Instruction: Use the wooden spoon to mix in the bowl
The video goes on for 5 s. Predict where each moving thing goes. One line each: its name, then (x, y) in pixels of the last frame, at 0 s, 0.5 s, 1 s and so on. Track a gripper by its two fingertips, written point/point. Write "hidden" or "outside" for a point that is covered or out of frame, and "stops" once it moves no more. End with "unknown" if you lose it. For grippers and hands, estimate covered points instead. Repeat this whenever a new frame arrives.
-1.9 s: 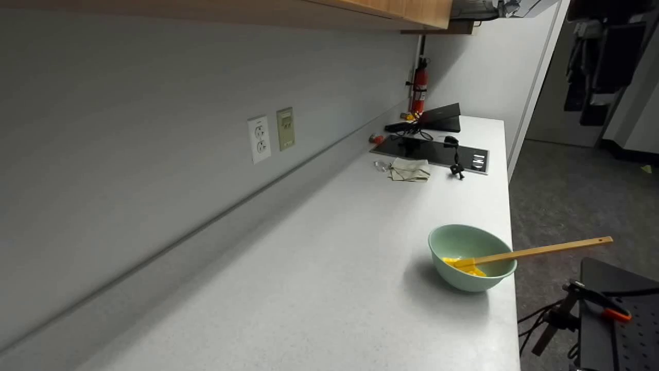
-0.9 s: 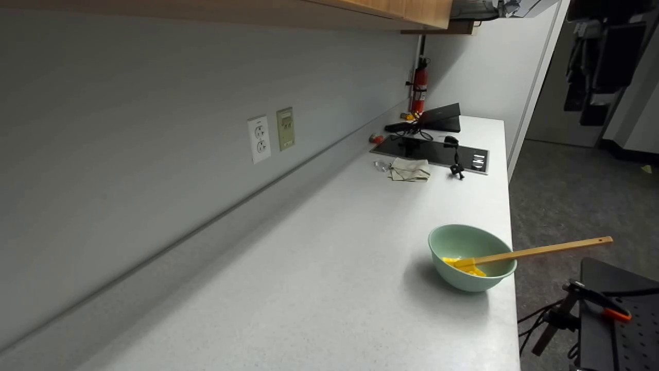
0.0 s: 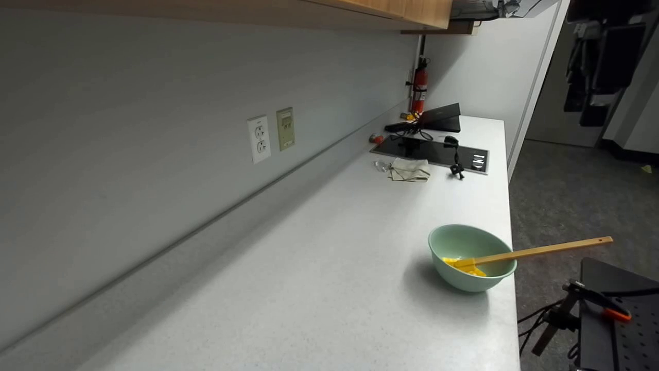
gripper: (573, 110)/(589, 124) (575, 124)/(589, 139) (557, 155)/(563, 177) (545, 175)/(548, 199) (545, 185)/(549, 211) (534, 197)/(540, 225) (533, 202)/(539, 231) (541, 214)/(551, 245) (544, 231)/(556, 262) (546, 239)/(556, 268) (551, 250)/(557, 264)

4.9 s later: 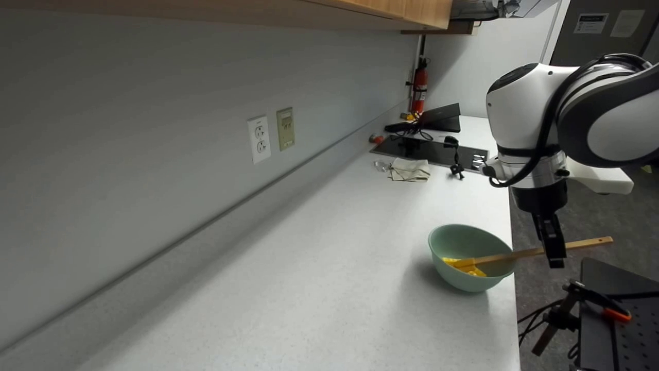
wooden spoon with yellow head: (530, 253) (529, 250) (523, 239) (518, 237) (513, 235) (511, 232) (515, 226) (512, 230) (504, 239) (499, 232) (496, 227)
green bowl: (472, 258) (472, 258) (472, 258) (467, 256) (462, 254) (457, 252) (454, 250) (454, 251) (448, 254) (443, 259) (444, 259)
yellow toy fries: (465, 268) (466, 266) (466, 269) (462, 267) (458, 265) (453, 262) (448, 260) (448, 260) (446, 266) (444, 272) (443, 271)
gripper: (549, 246)/(557, 266) (553, 253)/(555, 259) (551, 240)/(553, 246) (561, 223)/(565, 229) (558, 234)/(562, 240) (531, 228)/(534, 235) (541, 221)/(543, 227) (540, 225)/(542, 232) (531, 235)/(534, 241) (528, 226)/(531, 232) (524, 225)/(526, 231)

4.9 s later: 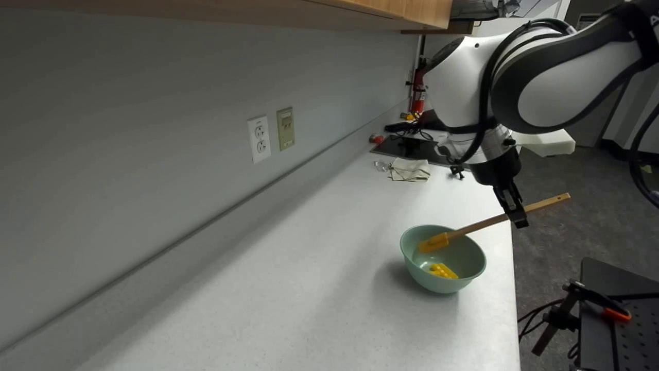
wooden spoon with yellow head: (492, 222) (508, 243) (501, 245) (491, 238) (495, 241) (503, 252) (497, 252) (499, 250) (528, 245) (527, 252) (511, 255)
green bowl: (443, 259) (448, 262) (448, 266) (445, 268) (443, 266) (442, 267) (440, 270) (440, 273) (452, 275) (453, 275) (446, 273)
yellow toy fries: (443, 271) (444, 272) (443, 277) (441, 279) (439, 277) (440, 280) (437, 283) (438, 287) (449, 287) (452, 288) (443, 285)
gripper: (519, 219)/(522, 224) (536, 241)/(538, 248) (536, 253)/(539, 259) (520, 239)/(522, 244) (525, 241)/(527, 247) (535, 255)/(538, 261) (528, 262)/(531, 267) (530, 256)/(532, 261) (562, 237)/(567, 244) (561, 242)/(565, 249) (543, 258)/(546, 264)

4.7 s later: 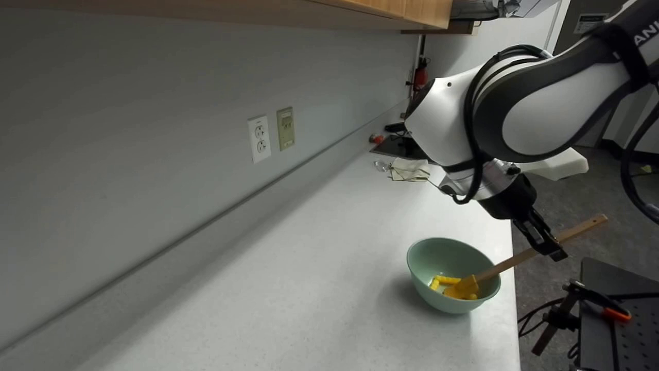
wooden spoon with yellow head: (524, 256) (499, 254) (478, 251) (490, 249) (503, 247) (499, 246) (481, 244) (469, 236) (471, 236) (489, 241) (505, 246)
green bowl: (453, 275) (440, 271) (428, 268) (428, 268) (428, 268) (428, 268) (425, 266) (421, 264) (421, 264) (425, 263) (427, 263)
yellow toy fries: (452, 288) (434, 282) (419, 277) (419, 278) (420, 279) (418, 278) (412, 276) (411, 275) (411, 275) (415, 275) (419, 274)
gripper: (556, 249)/(560, 255) (524, 259)/(526, 265) (504, 255)/(505, 261) (529, 243)/(532, 249) (549, 237)/(552, 244) (527, 243)/(530, 249) (511, 241)/(513, 247) (497, 237)/(499, 242) (500, 234)/(501, 239) (524, 240)/(527, 246) (534, 244)/(537, 249)

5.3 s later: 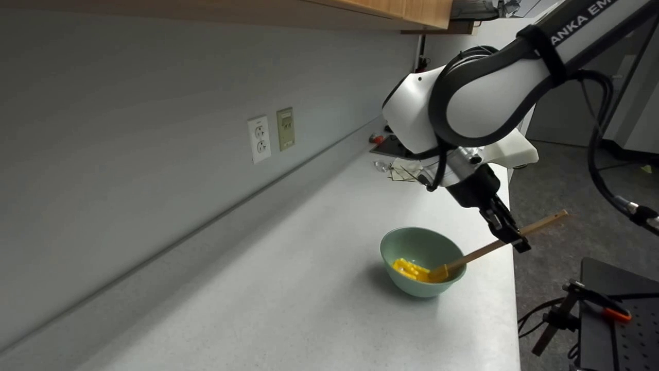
wooden spoon with yellow head: (496, 245) (477, 244) (456, 238) (448, 232) (459, 228) (461, 235) (461, 244) (450, 248) stops
green bowl: (422, 262) (421, 262) (403, 254) stops
yellow toy fries: (413, 271) (408, 266) (394, 258) (389, 256) (391, 260) stops
gripper: (522, 243)/(525, 248) (505, 244)/(506, 249) (484, 241)/(485, 245) (476, 237)/(475, 241) (486, 232)/(486, 236) (498, 243)/(498, 247) (491, 249)/(492, 253) (482, 241)/(482, 255) (482, 215)/(483, 237) (511, 198)/(518, 220) (530, 183)/(541, 205)

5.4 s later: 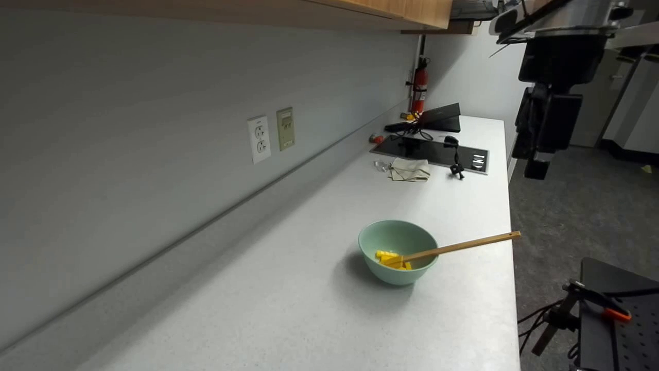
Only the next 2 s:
gripper: (521, 158)/(533, 177) (512, 131)/(525, 148) (516, 133)/(531, 150) (520, 138)/(535, 157) (520, 139)/(535, 158)

